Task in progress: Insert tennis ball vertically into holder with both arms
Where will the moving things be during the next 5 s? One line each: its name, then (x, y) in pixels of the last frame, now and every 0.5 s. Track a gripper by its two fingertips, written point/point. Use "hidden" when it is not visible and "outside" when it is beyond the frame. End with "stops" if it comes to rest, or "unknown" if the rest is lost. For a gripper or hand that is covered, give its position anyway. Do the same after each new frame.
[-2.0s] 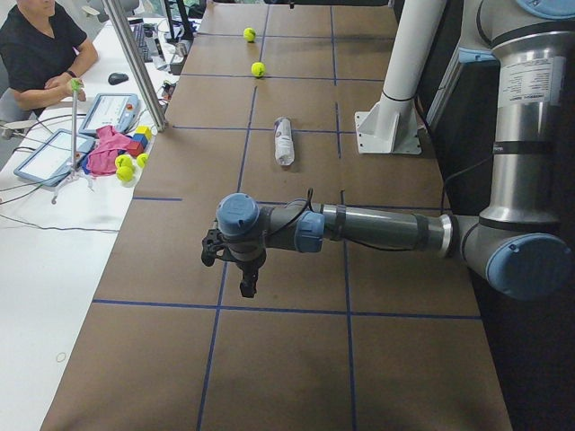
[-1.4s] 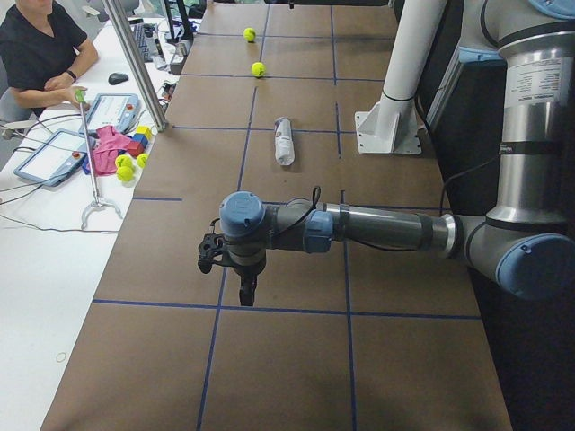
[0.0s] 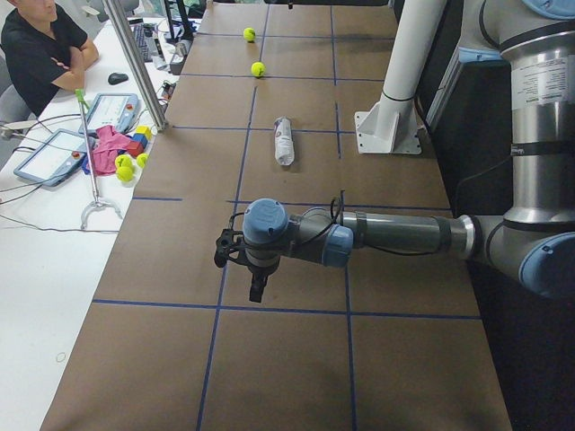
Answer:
robot's left gripper: (258, 295)/(266, 263) (257, 255)/(272, 229) (246, 186)/(265, 168) (257, 138)/(278, 127) (274, 123)/(294, 116) (274, 113)/(295, 111) (277, 112)/(297, 114) (273, 119)/(293, 122) (272, 121)/(292, 124) (275, 123)/(295, 125) (277, 124)/(296, 126)

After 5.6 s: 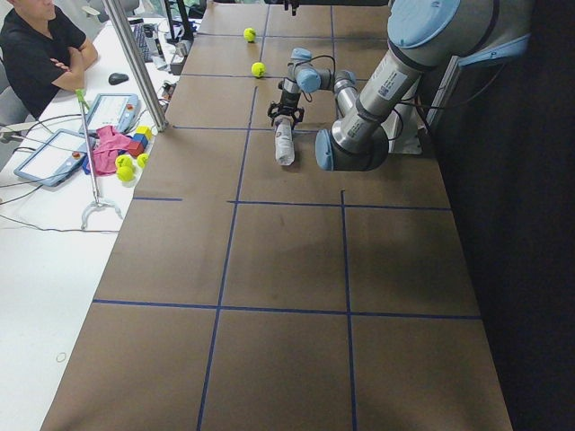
clear tennis ball can with white label: (284, 141) (284, 141) (284, 141) (284, 141) (284, 130) (284, 118) (284, 110) (284, 104) (285, 104) (286, 106) (287, 108)
robot's left gripper: (273, 128)/(291, 131) (272, 129)/(290, 132) (271, 128)/(290, 132) (272, 129)/(291, 133) (275, 129)/(289, 132) (276, 106)/(289, 110) (274, 86)/(287, 87) (271, 81)/(284, 79) (272, 87)/(285, 84) (273, 87)/(287, 84) (276, 88)/(290, 85)
robot's right gripper: (293, 16)/(286, 11) (293, 16)/(286, 11) (293, 16)/(286, 11) (293, 17)/(286, 11) (293, 17)/(286, 11) (291, 16)/(285, 12) (283, 15)/(281, 11) (268, 21)/(269, 16) (260, 36)/(262, 29) (258, 47)/(261, 39) (257, 54)/(260, 45)

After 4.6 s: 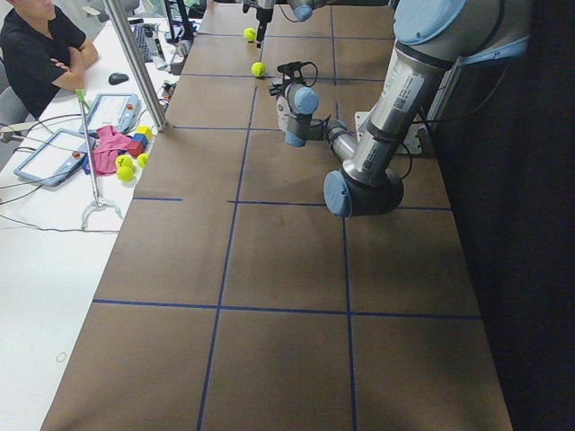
yellow tennis ball: (258, 69) (258, 69) (258, 69) (258, 69) (258, 69) (258, 69) (258, 69) (260, 63) (262, 57) (267, 53) (287, 60)
robot's right gripper: (258, 49)/(261, 41) (257, 54)/(260, 46) (256, 55)/(259, 46) (257, 55)/(259, 47) (255, 62)/(257, 53) (257, 71)/(258, 60) (258, 76)/(259, 65) (258, 76)/(258, 68) (253, 67)/(255, 60) (266, 56)/(269, 53) (286, 62)/(289, 60)

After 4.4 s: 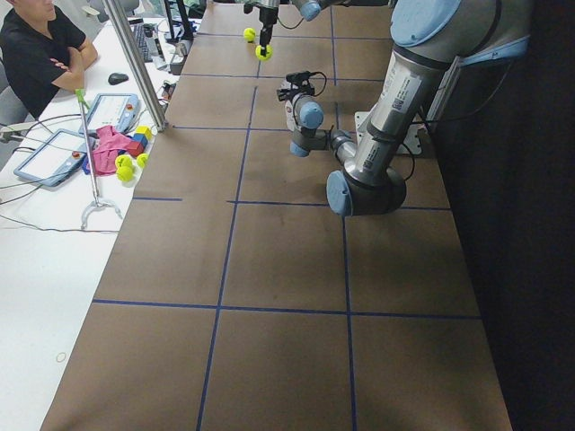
yellow tennis ball: (263, 52) (283, 58) (296, 64) (293, 69) (290, 74) (290, 78) (292, 83) stops
robot's right gripper: (263, 57)/(265, 53) (282, 59)/(285, 57) (299, 72)/(302, 70) (296, 78)/(300, 76) (289, 79)/(293, 76) (289, 82)/(293, 78) (290, 82)/(295, 77) (278, 73)/(285, 68) (264, 53)/(270, 47) (252, 41)/(255, 32) (245, 34)/(246, 24)

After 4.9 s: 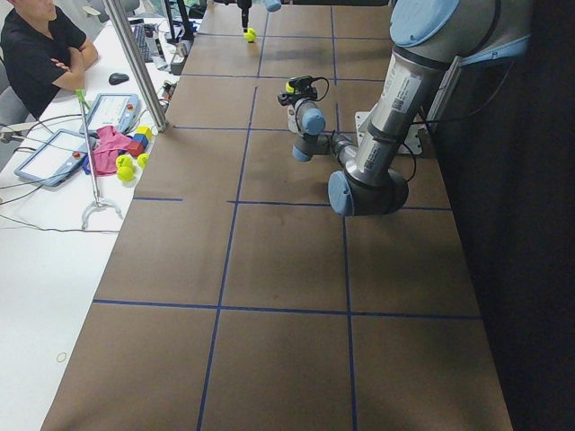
yellow tennis ball: (293, 86) (293, 86) (293, 86) (293, 86) (293, 86) (293, 86) (293, 86) (292, 86) (292, 88) (293, 99) (295, 109)
yellow tennis ball: (249, 35) (249, 35) (249, 35) (247, 34) (245, 31) (247, 32) (263, 42) (279, 51) (291, 60) (291, 65) (292, 71)
robot's right gripper: (245, 34)/(246, 24) (245, 34)/(246, 23) (247, 39)/(247, 27) (249, 41)/(249, 30) (247, 41)/(246, 33) (244, 33)/(246, 27) (270, 37)/(274, 33) (285, 54)/(290, 51) (290, 66)/(294, 63) (288, 72)/(293, 68) (290, 79)/(295, 74)

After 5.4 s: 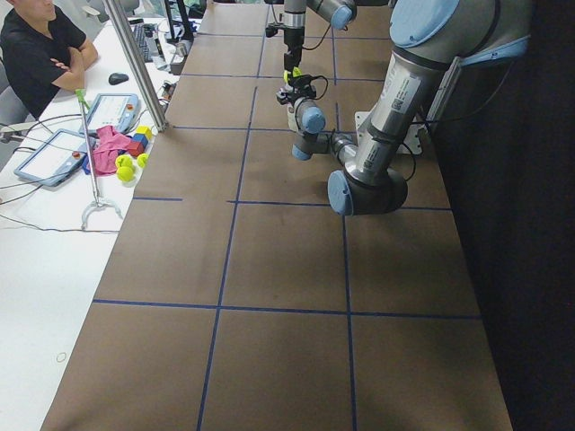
yellow tennis ball: (292, 75) (294, 91) (295, 106) (296, 111) stops
robot's left gripper: (282, 91)/(302, 87) (282, 91)/(302, 87) (282, 92)/(302, 87) (283, 96)/(303, 91) (286, 103)/(307, 98) (270, 116)/(291, 108) (227, 149)/(248, 138) (197, 207)/(215, 189) (196, 252)/(209, 225) (199, 280)/(213, 250) (206, 276)/(216, 245)
robot's right gripper: (290, 83)/(295, 78) (288, 84)/(295, 77) (287, 83)/(294, 76) (276, 68)/(283, 61) (259, 47)/(267, 41) (253, 31)/(257, 23) (246, 19)/(247, 9) (248, 7)/outside (260, 9)/(258, 1) (267, 12)/(265, 4) (272, 11)/(271, 3)

